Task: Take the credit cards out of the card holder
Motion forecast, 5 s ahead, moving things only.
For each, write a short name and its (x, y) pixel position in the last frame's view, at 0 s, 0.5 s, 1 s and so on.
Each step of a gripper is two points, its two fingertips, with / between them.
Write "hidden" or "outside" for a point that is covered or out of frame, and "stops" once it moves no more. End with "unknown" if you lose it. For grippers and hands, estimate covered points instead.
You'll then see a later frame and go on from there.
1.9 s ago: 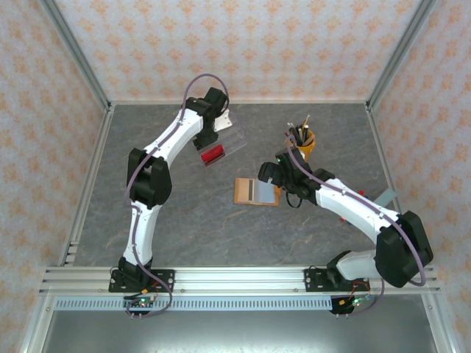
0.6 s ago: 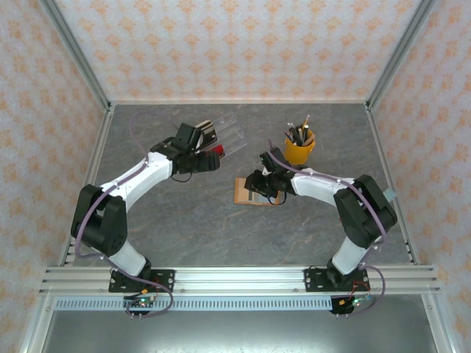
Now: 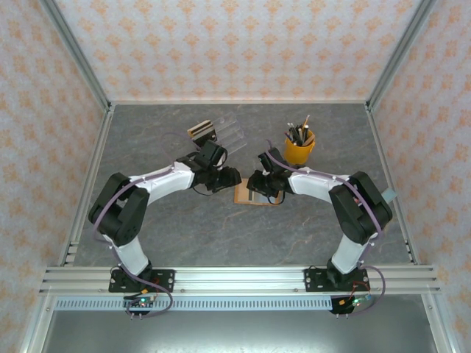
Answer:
robot's left gripper: (228, 186)/(238, 182) (237, 189)/(242, 187) stops

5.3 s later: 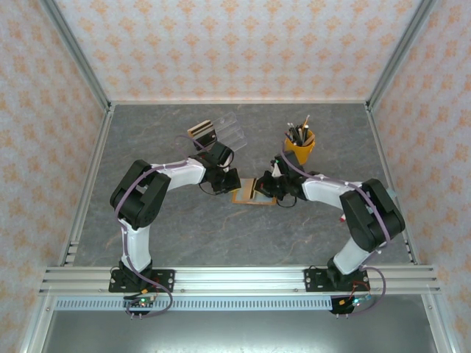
gold credit card with black stripe: (249, 189) (253, 175) (254, 162) (243, 150) (226, 136) (213, 125) hidden (199, 129) stops
robot's left gripper: (237, 189)/(238, 188) (231, 179)/(242, 173) (239, 168)/(248, 158) (248, 156)/(249, 155) (226, 136)/(226, 136) (213, 125)/(213, 125) (206, 129)/(206, 129) (203, 127)/(203, 127) (201, 127)/(201, 127) stops
robot's right gripper: (255, 189)/(255, 189) (267, 178)/(267, 178) (260, 161)/(260, 161) (257, 158)/(257, 158) (259, 161)/(271, 173) (261, 163)/(276, 176) stops

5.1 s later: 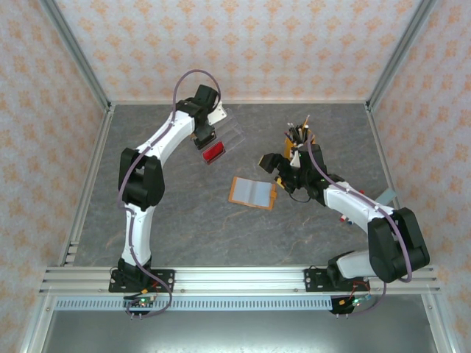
robot's left gripper: (199, 126)/(201, 129) (194, 119)/(204, 128) (189, 119)/(210, 121) (218, 179)/(231, 177) (230, 195)/(236, 194) (238, 193)/(239, 193) (241, 192)/(244, 191) (175, 157)/(200, 150) (109, 183)/(135, 168) (128, 175)/(154, 168) (139, 169)/(165, 166)
robot's right gripper: (260, 164)/(275, 178) (260, 166)/(275, 179) (248, 181)/(264, 187) (253, 187)/(267, 193) (254, 188)/(266, 193) (256, 189)/(266, 193) (256, 187)/(267, 191) (283, 149)/(308, 158) (337, 157)/(362, 171) (329, 162)/(354, 172) (321, 160)/(346, 167)

